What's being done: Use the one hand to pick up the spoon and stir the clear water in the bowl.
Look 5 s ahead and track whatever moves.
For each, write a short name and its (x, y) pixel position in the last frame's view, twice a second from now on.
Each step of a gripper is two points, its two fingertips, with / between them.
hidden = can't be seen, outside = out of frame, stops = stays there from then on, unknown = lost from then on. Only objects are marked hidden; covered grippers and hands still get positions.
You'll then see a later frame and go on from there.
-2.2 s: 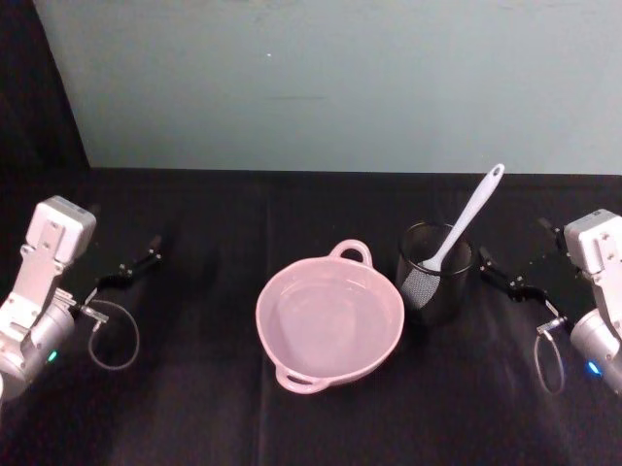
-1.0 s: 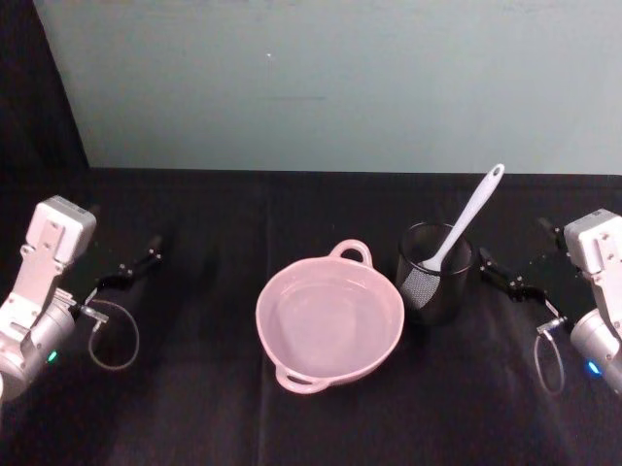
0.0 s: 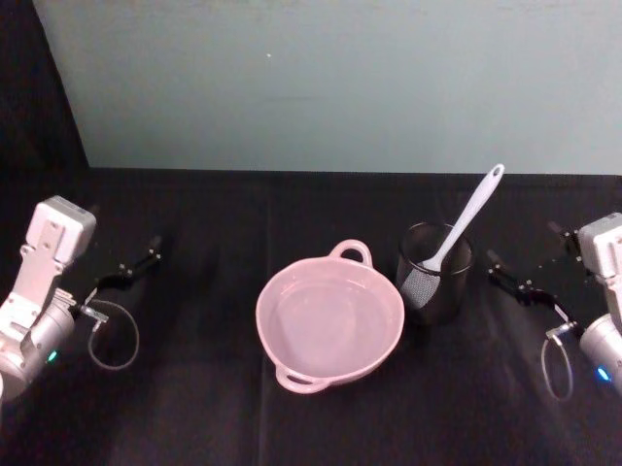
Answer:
white spatula spoon: (450, 242) (450, 242) (450, 242) (450, 242) (450, 242) (450, 242) (448, 242) (454, 228) (456, 207) (458, 187) (460, 179)
robot's right gripper: (494, 260)/(551, 232) (507, 263)/(566, 239) (489, 236)/(541, 224) (466, 207)/(503, 213) (462, 185)/(485, 199) (459, 187)/(479, 195) (467, 188)/(477, 191) (476, 179)/(481, 178) (469, 153)/(474, 150) (465, 129)/(471, 125) (465, 124)/(471, 120)

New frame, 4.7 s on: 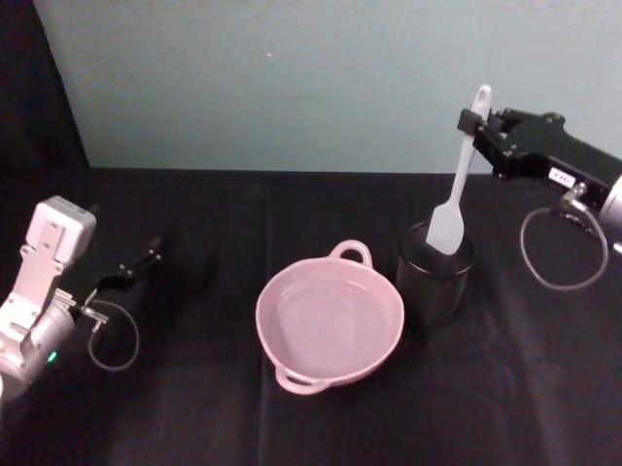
white spatula spoon: (460, 179) (460, 179) (443, 185) (401, 199) (357, 217) (326, 252) (304, 269) (321, 252) (329, 252) (311, 272) (303, 275)
robot's right gripper: (465, 124)/(471, 119) (465, 124)/(472, 120) (465, 125)/(472, 121) (430, 135)/(436, 130) (346, 171)/(352, 165) (320, 210)/(325, 204) (292, 233)/(297, 227) (309, 204)/(315, 199) (347, 204)/(353, 199) (311, 238)/(316, 231) (284, 235)/(290, 229)

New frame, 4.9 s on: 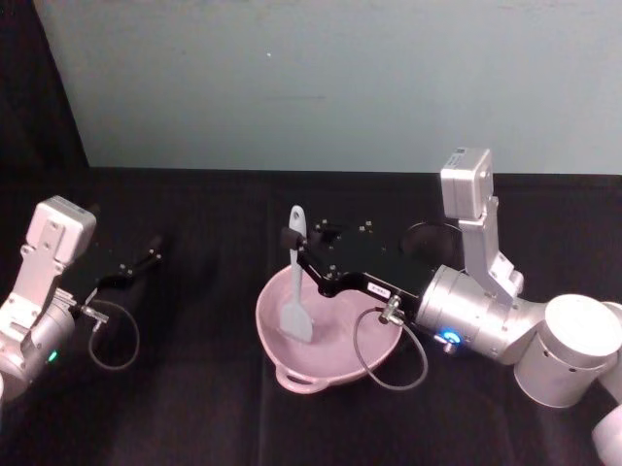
white spatula spoon: (296, 281) (330, 255) (348, 254) (325, 272) (318, 274) (334, 264) (350, 254) (321, 278) (297, 274) (305, 273) (320, 274)
robot's right gripper: (286, 238)/(292, 232) (316, 210)/(322, 205) (347, 206)/(353, 201) (312, 235)/(317, 228) (286, 226)/(291, 220) (326, 197)/(332, 193) (348, 202)/(354, 197) (307, 241)/(313, 235) (281, 232)/(287, 226) (324, 205)/(330, 200) (358, 200)/(364, 196)

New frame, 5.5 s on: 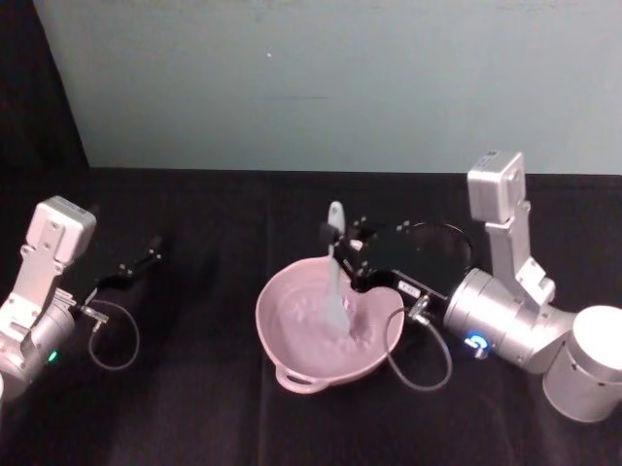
white spatula spoon: (335, 276) (327, 267) (318, 258) (343, 258) (339, 269) (307, 281) (314, 262) (353, 254) (333, 275) (305, 277) (319, 260)
robot's right gripper: (324, 234)/(330, 228) (289, 241)/(295, 235) (311, 214)/(317, 209) (357, 199)/(363, 195) (332, 228)/(338, 223) (293, 241)/(298, 235) (309, 217)/(315, 212) (354, 205)/(360, 201) (328, 232)/(334, 227) (288, 242)/(294, 236) (305, 212)/(312, 208)

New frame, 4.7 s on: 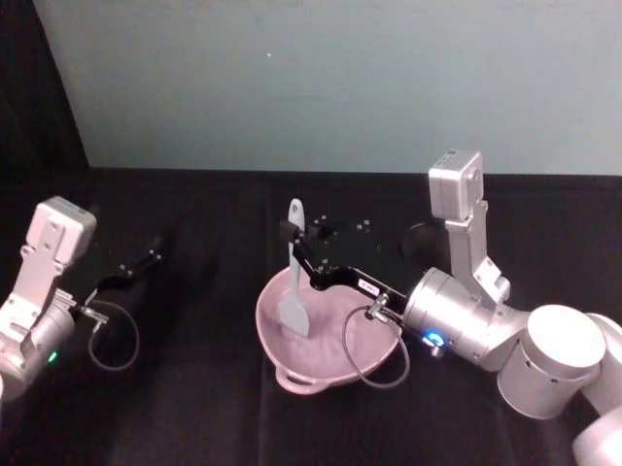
white spatula spoon: (294, 275) (335, 249) (359, 254) (319, 274) (302, 269) (318, 227) (342, 205) (358, 206) (393, 180) (432, 167) (438, 189)
robot's right gripper: (285, 230)/(291, 225) (329, 205)/(335, 201) (353, 212)/(359, 207) (305, 241)/(311, 235) (283, 236)/(289, 231) (305, 184)/(311, 178) (342, 152)/(349, 146) (350, 158)/(356, 152) (385, 128)/(391, 123) (433, 109)/(440, 104) (438, 147)/(444, 143)

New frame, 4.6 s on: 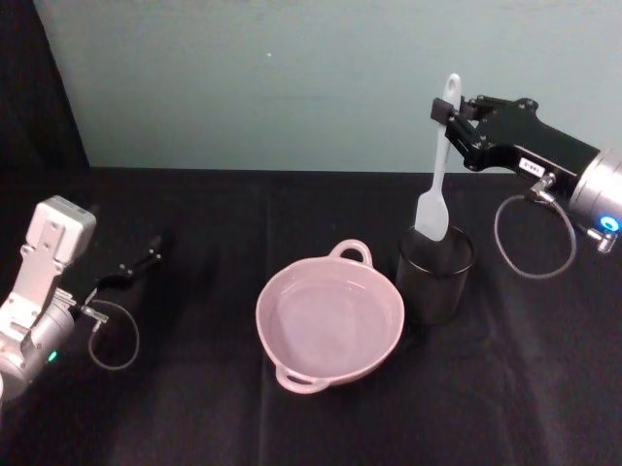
white spatula spoon: (440, 166) (438, 194) (436, 223) (436, 232) (437, 237) (440, 239) (445, 241) (451, 242) stops
robot's right gripper: (437, 113)/(444, 108) (435, 154)/(442, 150) (438, 175)/(444, 172) (443, 180)/(448, 177) (445, 187)/(450, 185) (452, 185)/(457, 184) (445, 194)/(467, 189) (450, 199)/(489, 193) (470, 209)/(511, 202) (509, 229)/(562, 210) (501, 246)/(554, 224)

